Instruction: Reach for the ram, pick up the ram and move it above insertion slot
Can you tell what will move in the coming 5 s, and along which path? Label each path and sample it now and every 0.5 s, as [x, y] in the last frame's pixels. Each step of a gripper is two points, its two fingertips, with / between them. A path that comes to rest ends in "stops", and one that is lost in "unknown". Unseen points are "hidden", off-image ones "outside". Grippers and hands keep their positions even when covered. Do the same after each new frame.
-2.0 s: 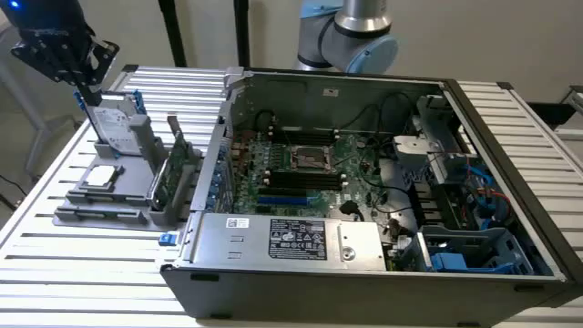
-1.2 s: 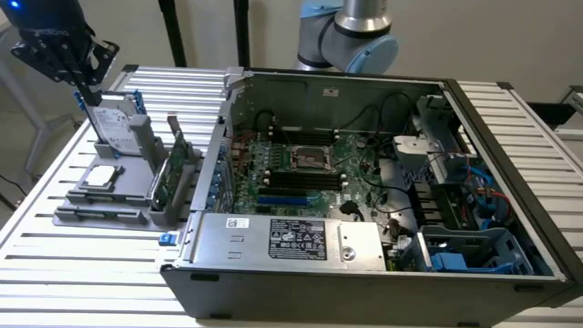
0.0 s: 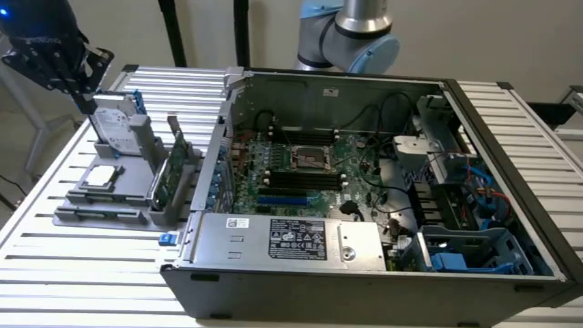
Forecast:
gripper: [92, 111]/[91, 111] [82, 121]/[82, 121] [74, 130]/[74, 130] [71, 134]/[71, 134] stops

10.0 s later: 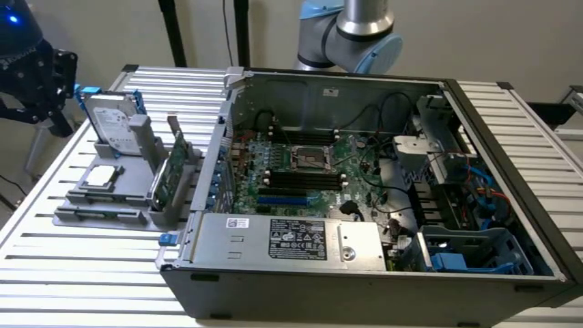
gripper: [66, 133]/[65, 134] [67, 134]/[66, 134] [67, 134]/[67, 134] [70, 132]/[65, 137] [76, 130]/[61, 146] [80, 133]/[62, 153] [83, 138]/[66, 158] [85, 143]/[69, 163] [87, 148]/[72, 167] [88, 152]/[75, 172] [89, 157]/[78, 177]

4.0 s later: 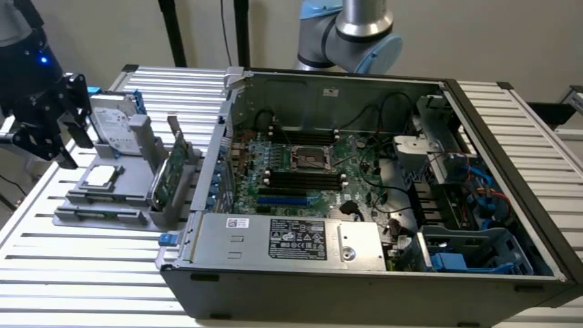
gripper: [87, 148]/[72, 167] [88, 152]/[75, 172] [89, 157]/[78, 177] [90, 162]/[80, 182] [91, 166]/[81, 186] [91, 170]/[82, 190] [93, 175]/[83, 195] [95, 178]/[85, 198] [96, 182]/[87, 202] [98, 186]/[89, 206] [100, 189]/[91, 209]

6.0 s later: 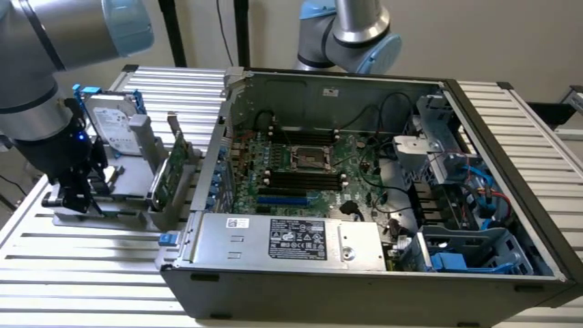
green RAM stick: [98, 214] [99, 214] [99, 213] [99, 213] [99, 212] [99, 212] [99, 211] [99, 209] [96, 205] [93, 200] [88, 192]
gripper: [104, 196]/[95, 216] [106, 199]/[98, 219] [108, 202]/[100, 221] [108, 205]/[102, 220] [106, 210]/[103, 215] [104, 211]/[103, 213] [104, 211]/[103, 213] [104, 210]/[103, 212] [102, 207]/[102, 209] [98, 200]/[97, 202] [92, 191]/[91, 193]

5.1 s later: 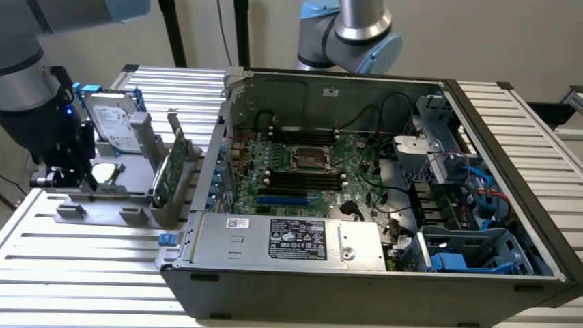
green RAM stick: [87, 190] [84, 181] [83, 171] [82, 159] [87, 151] [93, 143] [99, 135] [105, 128] [115, 123] [123, 119] [128, 117]
gripper: [91, 190]/[90, 191] [88, 180]/[87, 182] [91, 170]/[90, 172] [93, 160]/[92, 162] [95, 149]/[94, 150] [101, 137]/[100, 139] [111, 131]/[110, 133] [121, 126]/[120, 128] [130, 121]/[129, 123] [139, 117]/[139, 119] [149, 113]/[149, 115]

